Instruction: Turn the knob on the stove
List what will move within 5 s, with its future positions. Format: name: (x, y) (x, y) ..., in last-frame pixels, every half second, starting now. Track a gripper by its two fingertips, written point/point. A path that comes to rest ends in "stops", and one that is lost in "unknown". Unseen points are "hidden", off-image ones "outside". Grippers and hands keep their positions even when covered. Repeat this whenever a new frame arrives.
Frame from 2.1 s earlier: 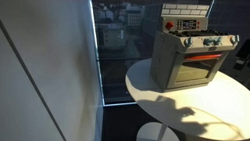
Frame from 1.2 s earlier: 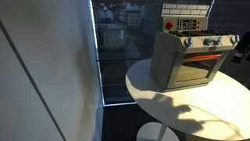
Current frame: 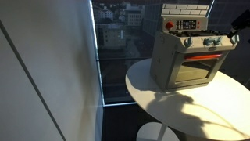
gripper: (248, 43)/(229, 38) (246, 45)/(226, 39) (246, 44)/(226, 37) (244, 40)/(226, 32) (237, 42)/(221, 32) (233, 43)/(218, 33) (230, 44)/(218, 35) (229, 44)/(218, 36) (227, 43)/(219, 37) (225, 41)/(220, 38) (224, 41)/(220, 38)

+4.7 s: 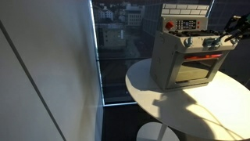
gripper: (224, 41)/(220, 38) (224, 41)/(220, 38) (223, 40)/(220, 38) (221, 39)/(219, 38) (221, 39)/(219, 38) (222, 39)/(220, 38) (221, 39)/(219, 38) (221, 38)/(219, 38) (235, 27)/(227, 26) outside/(235, 21) outside/(248, 23)

